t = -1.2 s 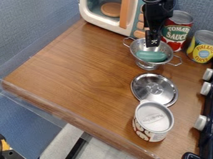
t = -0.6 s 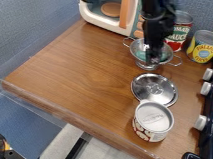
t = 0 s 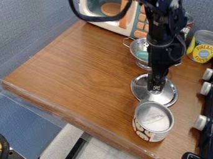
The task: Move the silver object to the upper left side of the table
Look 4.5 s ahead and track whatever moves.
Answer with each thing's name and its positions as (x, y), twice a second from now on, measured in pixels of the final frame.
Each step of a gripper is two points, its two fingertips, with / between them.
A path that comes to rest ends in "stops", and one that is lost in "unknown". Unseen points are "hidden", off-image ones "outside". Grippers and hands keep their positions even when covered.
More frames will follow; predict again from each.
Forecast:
silver pot lid: (154, 90) (155, 90) (156, 88) (156, 91) (165, 87) (161, 61) (119, 41) (83, 34) (78, 38) (79, 42)
black robot gripper: (155, 91)/(154, 77) (157, 95)/(157, 82) (157, 95)/(158, 85) (158, 98)/(158, 89) (166, 92)/(166, 84) (161, 64)/(161, 58) (120, 43)/(120, 37) (85, 35)/(85, 30) (79, 39)/(80, 34) (80, 42)/(80, 37)

